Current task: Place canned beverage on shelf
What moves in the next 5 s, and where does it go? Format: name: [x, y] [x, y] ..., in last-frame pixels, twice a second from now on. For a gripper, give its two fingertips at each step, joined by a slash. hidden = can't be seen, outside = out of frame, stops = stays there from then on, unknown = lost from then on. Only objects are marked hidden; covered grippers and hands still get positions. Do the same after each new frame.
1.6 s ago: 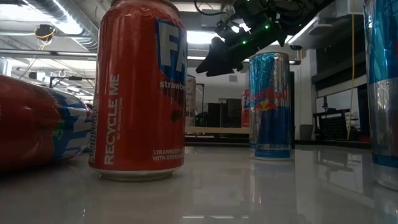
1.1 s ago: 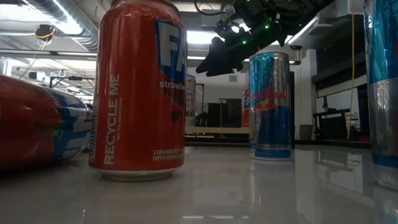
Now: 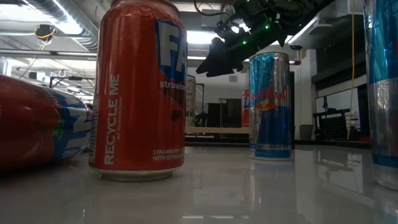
silver soda can: hidden hidden hidden hidden hidden hidden [17, 30] [79, 45] hidden hidden hidden
robot's left gripper: outside outside outside outside outside outside [14, 21]/[23, 6] [78, 38]/[84, 23] [125, 46]/[125, 32] [151, 54]/[148, 47] [153, 73]/[149, 69]

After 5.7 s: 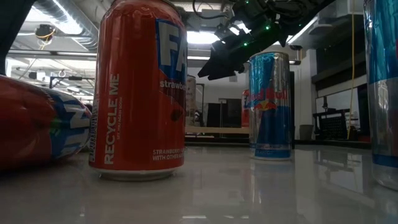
robot's left gripper: [152, 82]/[148, 79] [151, 85]/[146, 83] [152, 85]/[145, 84] [157, 77]/[152, 75] [163, 63]/[159, 61] [161, 57]/[162, 53] [162, 53]/[162, 48] [153, 67]/[153, 65] [148, 77]/[148, 77] stops

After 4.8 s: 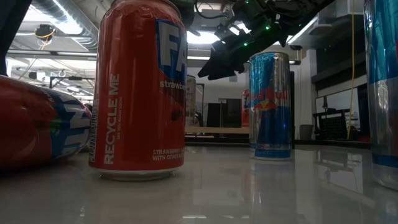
robot's left gripper: [148, 79]/[148, 79] [148, 79]/[148, 79] [148, 79]/[148, 79] [147, 78]/[147, 78] [153, 62]/[153, 62] [142, 30]/[142, 28] [134, 31]/[134, 27] [139, 33]/[137, 28] [140, 32]/[140, 27] [150, 55]/[150, 50] [151, 64]/[150, 59]
robot's right gripper: [199, 76]/[208, 79] [199, 76]/[208, 79] [199, 76]/[208, 79] [199, 76]/[208, 79] [199, 76]/[208, 79] [199, 76]/[208, 79] [205, 50]/[209, 61] outside/[218, 16] outside outside/[245, 17] [252, 6]/[251, 41]

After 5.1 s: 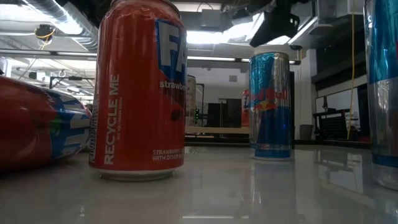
blue and silver Red Bull can: [271, 106] [271, 106] [271, 106] [271, 106] [270, 106] [270, 105] [227, 67] [219, 72] [217, 72] [216, 74] [213, 86]
robot's right gripper: [249, 13]/[252, 46] [251, 48]/[259, 70] [257, 56]/[265, 79] [257, 58]/[266, 81] [255, 79]/[265, 96] [256, 82]/[263, 93] [218, 40]/[223, 57] [211, 54]/[214, 62] [214, 62]/[216, 69] [215, 66]/[216, 71] [212, 86]/[211, 90]

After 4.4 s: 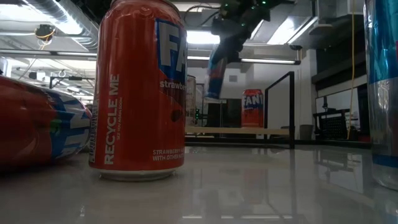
blue and silver Red Bull can: [216, 72] [214, 84] [211, 96] [209, 104] stops
robot's right gripper: [213, 63]/[214, 69] [212, 83]/[212, 87] [207, 89]/[207, 93] [205, 92]/[205, 96] stops

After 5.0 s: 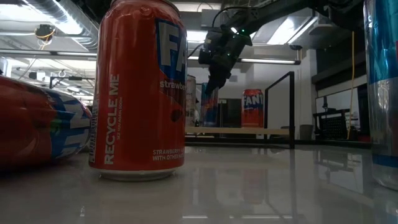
robot's left gripper: [151, 56]/[150, 51] [151, 56]/[150, 50] [151, 56]/[150, 51] [151, 56]/[150, 51] [151, 56]/[150, 51] [151, 56]/[149, 51] [151, 56]/[149, 51] [171, 30]/[172, 21] [178, 7]/outside outside outside
robot's right gripper: [206, 94]/[206, 97] [206, 94]/[206, 97] [206, 93]/[206, 97] [219, 75]/[218, 81] [219, 67]/[219, 74] [225, 44]/[221, 60] outside/[236, 18] outside/[276, 27] outside outside outside

